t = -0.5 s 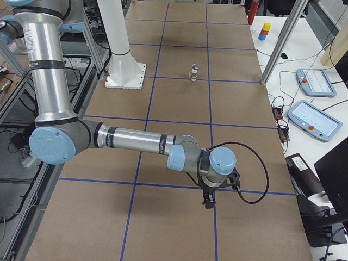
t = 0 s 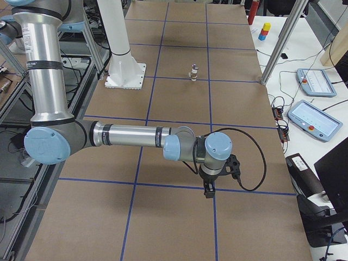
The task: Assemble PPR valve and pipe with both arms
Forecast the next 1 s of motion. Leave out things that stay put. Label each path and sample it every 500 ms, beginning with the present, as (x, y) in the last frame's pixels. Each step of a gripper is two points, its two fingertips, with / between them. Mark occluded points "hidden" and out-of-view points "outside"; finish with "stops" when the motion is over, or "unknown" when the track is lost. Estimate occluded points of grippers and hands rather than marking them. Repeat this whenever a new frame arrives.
robot's right gripper: (203, 173)/(206, 193) (200, 166)/(203, 186) (200, 164)/(203, 184)

